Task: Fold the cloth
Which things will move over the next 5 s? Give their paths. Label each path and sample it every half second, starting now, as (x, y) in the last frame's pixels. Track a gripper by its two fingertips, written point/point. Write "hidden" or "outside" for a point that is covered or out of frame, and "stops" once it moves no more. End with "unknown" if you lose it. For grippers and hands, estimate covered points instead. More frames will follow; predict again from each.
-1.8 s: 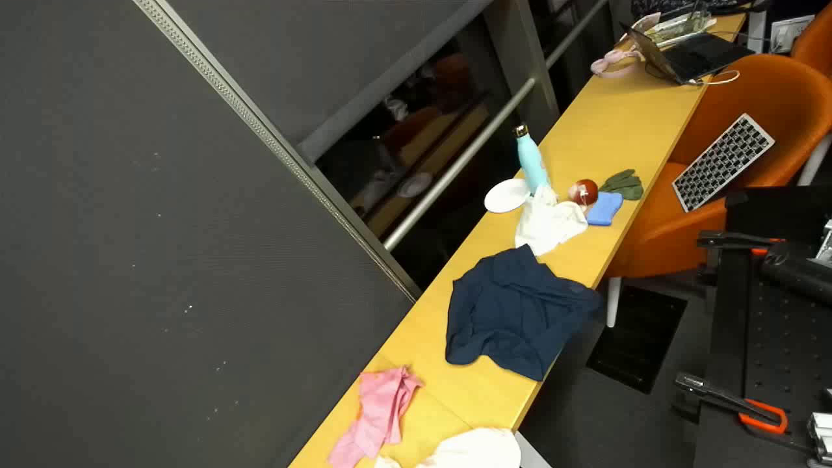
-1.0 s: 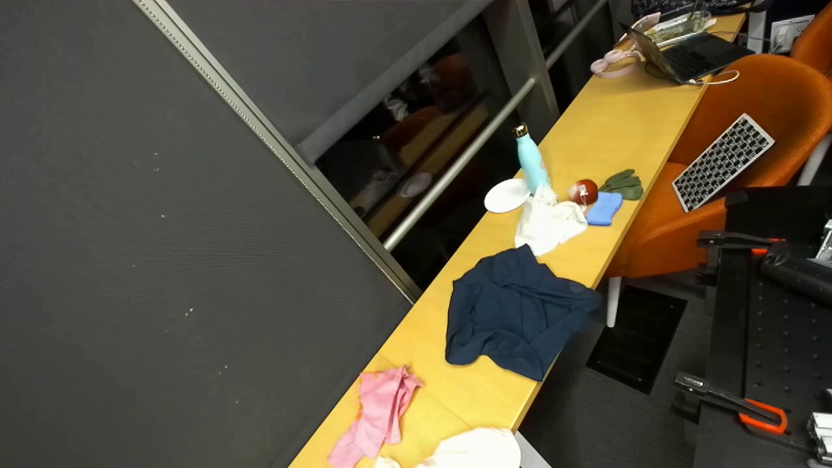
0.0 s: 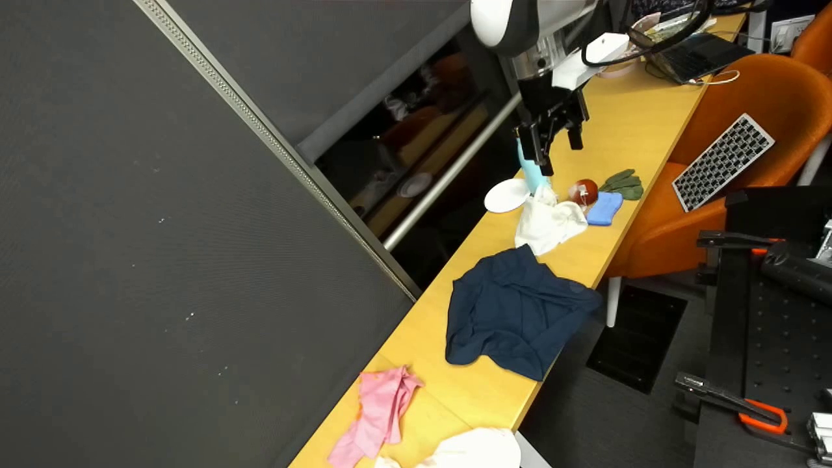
navy blue cloth: (516, 311) (516, 311) (516, 311) (516, 311) (516, 311) (516, 317) (515, 328) (515, 339) (502, 334) (497, 313) (506, 293)
gripper: (577, 148)/(551, 173) (570, 203)/(546, 228) (544, 272)/(525, 299) (535, 274)/(516, 302) (542, 296)/(522, 321) (532, 323)/(512, 348) (522, 354)/(504, 381) (511, 370)/(502, 383) (475, 368)/(473, 370) (461, 307)/(459, 309) (525, 261)/(524, 263)

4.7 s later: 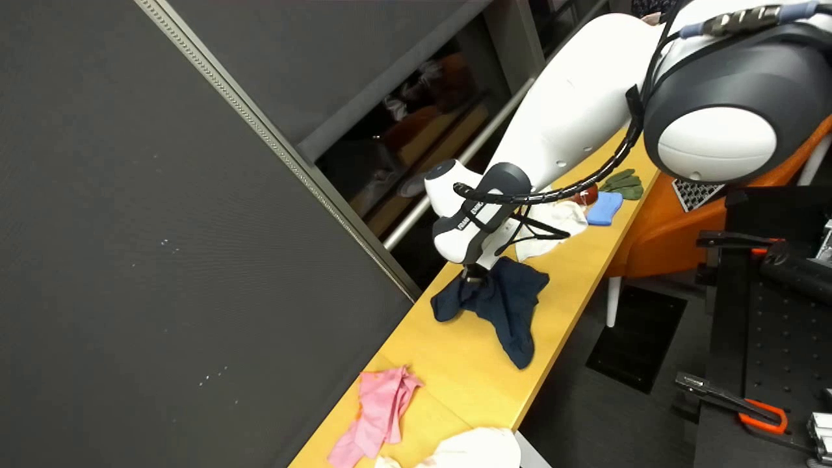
navy blue cloth: (498, 300) (512, 286) (525, 274) (525, 274) (525, 274) (524, 277) (520, 283) stops
gripper: (488, 281)/(486, 283) (545, 253)/(540, 260) (546, 239)/(528, 259) (571, 247)/(544, 274) (580, 296)/(554, 323) (574, 314)/(555, 333) (513, 364)/(510, 368) (491, 362)/(490, 363) (529, 315)/(512, 331) (547, 321)/(521, 347) (540, 327)/(526, 342)

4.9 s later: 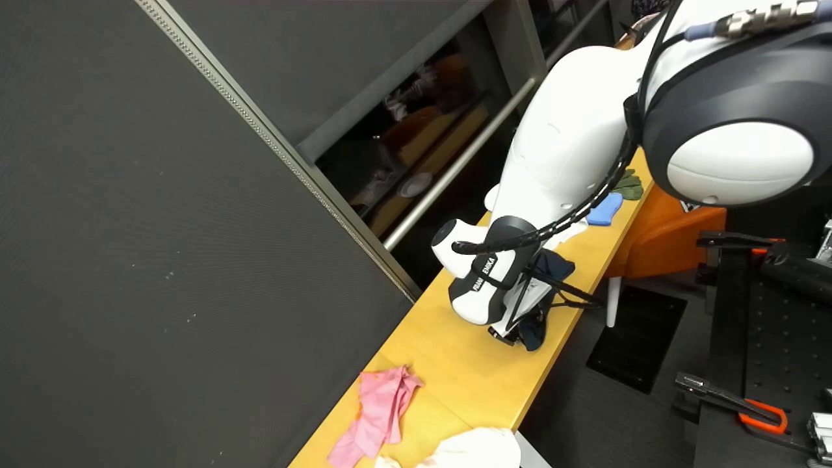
navy blue cloth: (520, 283) (509, 307) (498, 330) (491, 333) (501, 317) (507, 309) (508, 308) (508, 308) (493, 312) (470, 317) (448, 323)
gripper: (542, 325)/(526, 342) (526, 340)/(524, 343) (473, 375)/(472, 377) (449, 303)/(448, 305) (528, 279)/(527, 280) (535, 261)/(527, 268) (511, 222)/(488, 241) (528, 269)/(501, 289) (535, 295)/(513, 312) (508, 305)/(500, 311) (445, 296)/(441, 300)

